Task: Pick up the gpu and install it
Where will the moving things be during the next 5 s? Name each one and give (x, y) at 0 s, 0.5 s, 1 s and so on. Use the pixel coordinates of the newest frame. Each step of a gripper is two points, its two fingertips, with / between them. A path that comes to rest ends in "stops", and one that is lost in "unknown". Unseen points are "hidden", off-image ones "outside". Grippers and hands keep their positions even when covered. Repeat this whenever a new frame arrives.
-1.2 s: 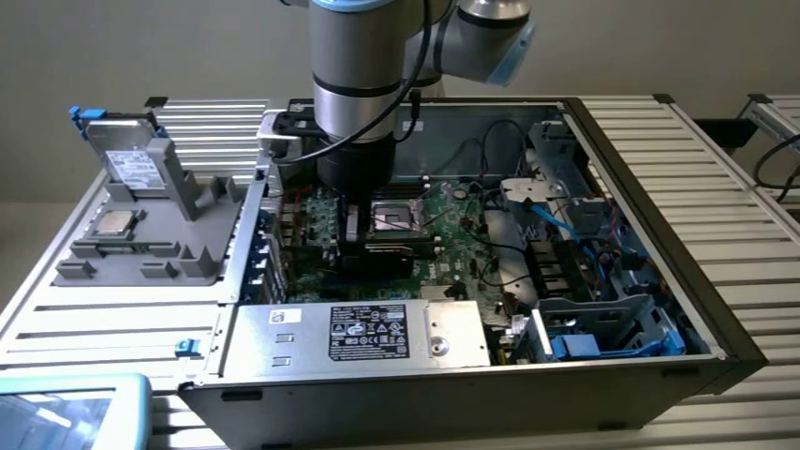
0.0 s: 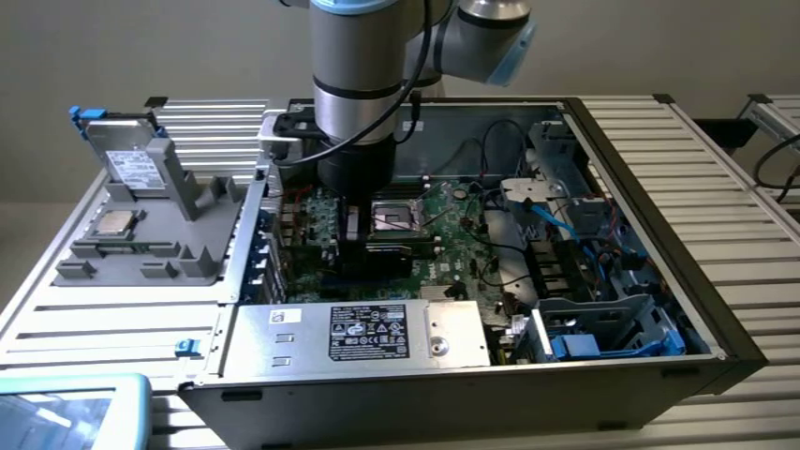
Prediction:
gripper: (356, 246)/(354, 269) (356, 239)/(354, 273) (357, 231)/(353, 277) (357, 227)/(353, 278) (357, 227)/(353, 278) (357, 227)/(353, 278) (357, 227)/(353, 278) (357, 227)/(353, 278) (356, 214)/(352, 265) (356, 204)/(351, 256) (355, 194)/(350, 245)

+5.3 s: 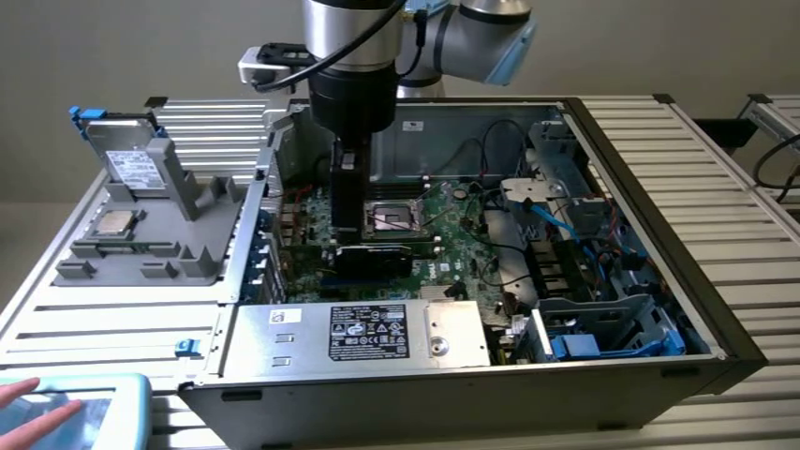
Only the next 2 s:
gripper: (355, 188)/(350, 239) (354, 177)/(349, 228) (353, 165)/(348, 216) (352, 153)/(347, 203) (352, 139)/(346, 189)

